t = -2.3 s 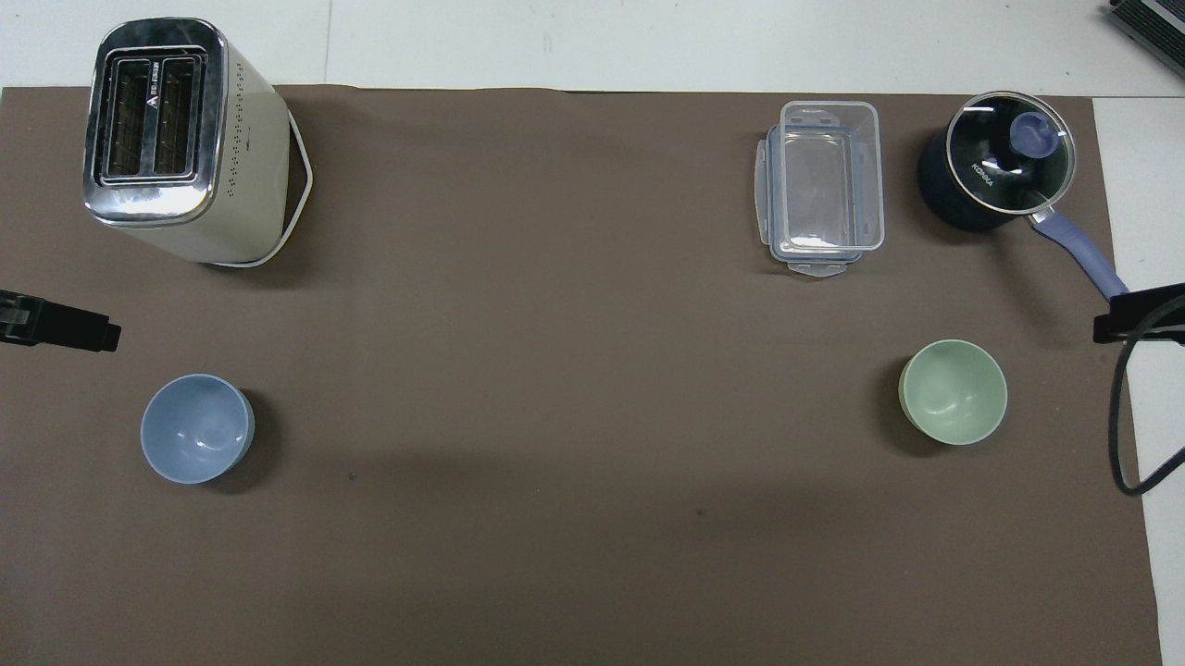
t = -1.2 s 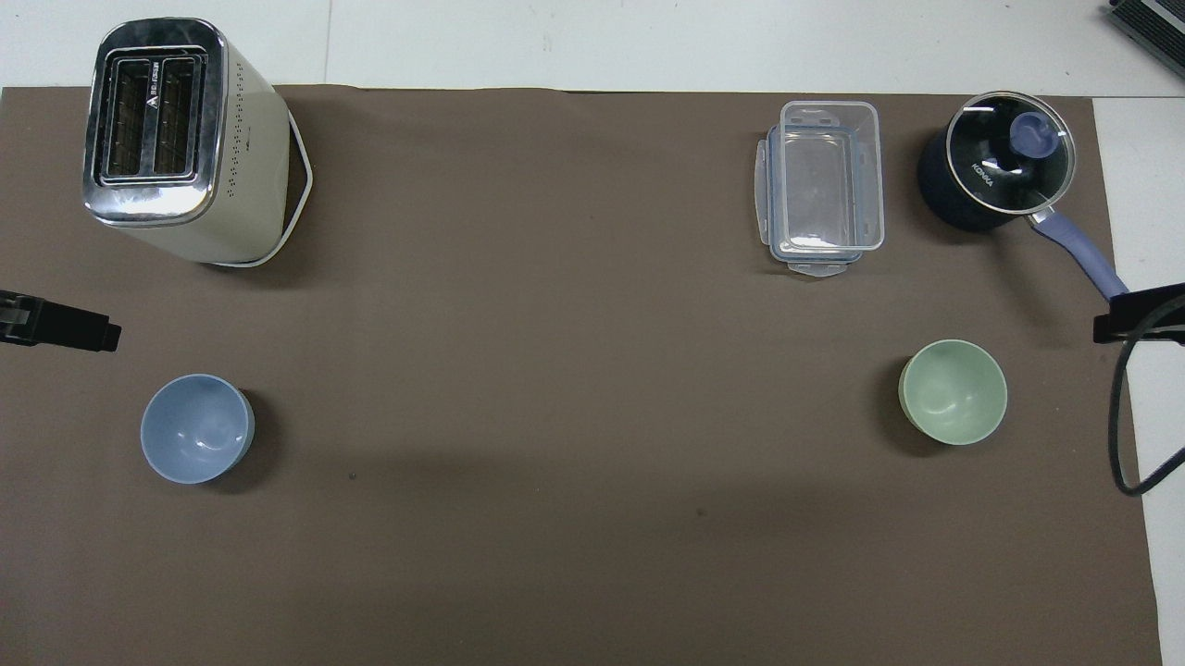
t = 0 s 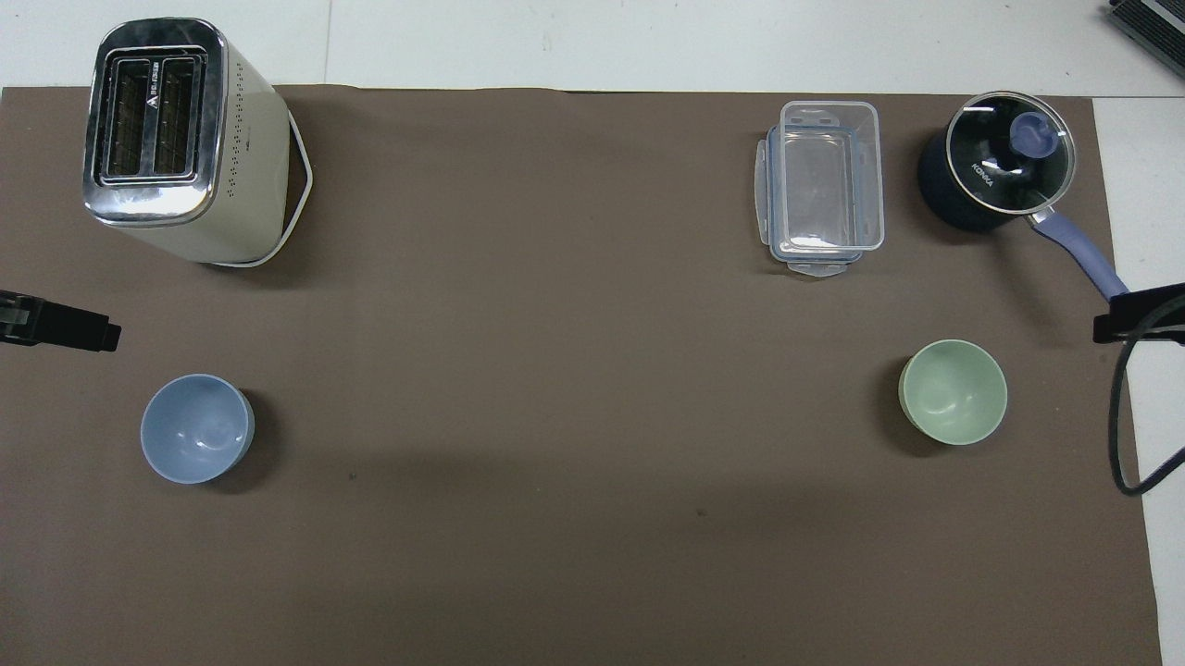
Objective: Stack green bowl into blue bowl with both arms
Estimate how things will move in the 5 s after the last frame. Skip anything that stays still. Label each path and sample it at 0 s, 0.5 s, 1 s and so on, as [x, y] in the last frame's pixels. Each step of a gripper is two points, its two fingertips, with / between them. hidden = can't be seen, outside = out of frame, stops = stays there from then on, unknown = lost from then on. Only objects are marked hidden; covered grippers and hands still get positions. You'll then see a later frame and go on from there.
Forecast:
robot's left gripper: [104, 335]/[1, 321] [104, 335]/[1, 321] [104, 335]/[1, 321] [104, 335]/[1, 321] [104, 335]/[1, 321] [104, 335]/[1, 321] [104, 335]/[1, 321] [104, 334]/[1, 320] [77, 345]/outside [111, 372]/[40, 364] [125, 409]/[71, 400]

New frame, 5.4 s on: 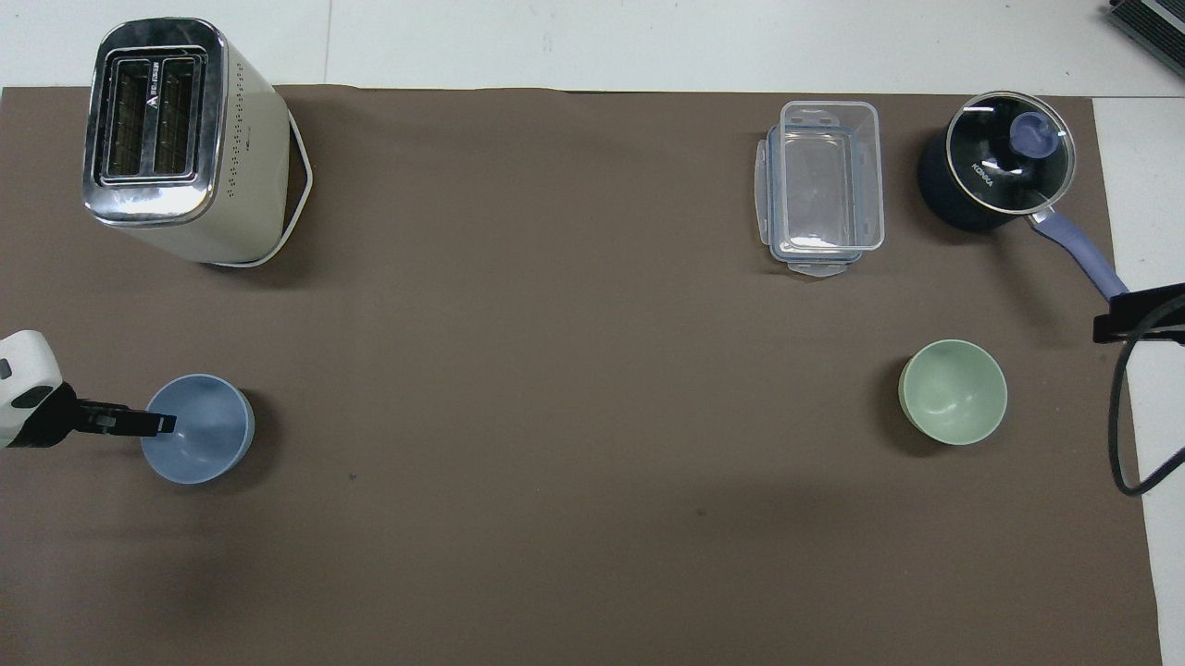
blue bowl: [196, 429] [198, 429] [262, 408] [403, 392] [531, 403] [577, 418] stops
robot's left gripper: [165, 421]/[119, 414] [156, 420]/[153, 420] [202, 397]/[199, 397] [360, 377]/[357, 377] [490, 409]/[487, 409] [533, 424]/[529, 424] [552, 416]/[498, 423] [444, 397]/[370, 395] [273, 362]/[190, 352] [130, 309]/[34, 290] [102, 275]/[2, 255]
robot's right gripper: outside/[1090, 331] outside/[1090, 331] outside/[1090, 331] outside/[1090, 331] outside/[1090, 331] outside/[1090, 331] outside/[1090, 331] outside/[1086, 331] [1126, 330]/[1032, 324] [1052, 342]/[976, 348] [1015, 345]/[951, 358]

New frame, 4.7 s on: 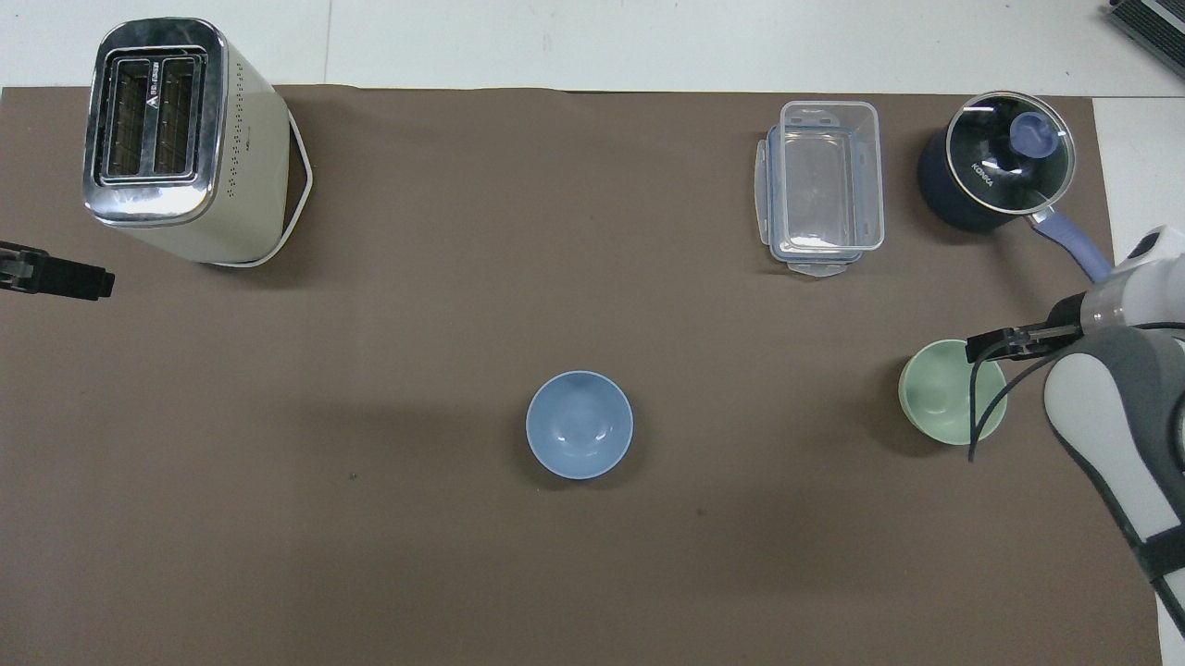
green bowl: [954, 392] [954, 392] [954, 392] [956, 385] [970, 368] [912, 336] [790, 332] [671, 348] [603, 375] [582, 403] [574, 414]
robot's left gripper: [99, 283]/outside [106, 288]/[7, 268] [115, 318]/[19, 298] stops
robot's right gripper: [1031, 345]/[960, 352] [1011, 350]/[950, 365] [1007, 364]/[958, 380] [980, 368]/[977, 369] [1011, 355]/[1008, 356] [956, 317]/[953, 318] [835, 323]/[831, 323] [720, 345]/[717, 345] [656, 377]/[652, 377] [631, 407]/[628, 407] [627, 407]/[624, 407]

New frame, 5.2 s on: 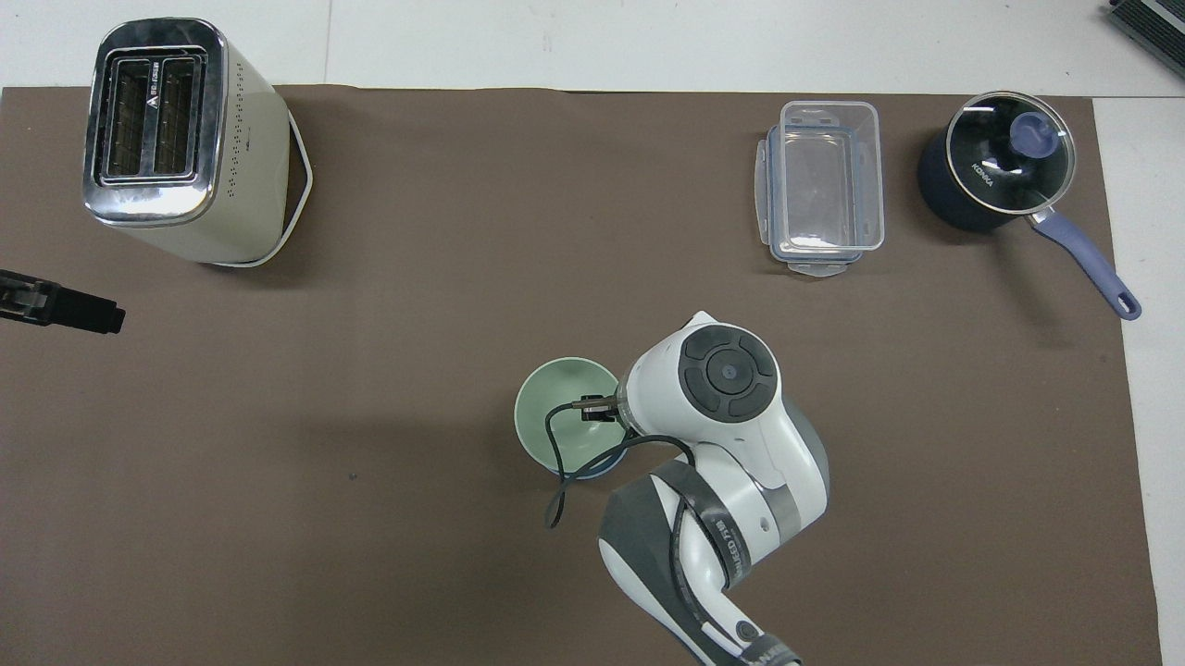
robot's right gripper: [621, 411]/[618, 411] [621, 418]/[618, 418] [623, 422]/[620, 422] [626, 422]/[618, 422] [650, 412]/[604, 413] [763, 340]/[690, 331] [845, 325]/[760, 308] [972, 331]/[880, 295] [1142, 356]/[1041, 333] [1136, 350]/[1034, 336] [1174, 357]/[1067, 346]

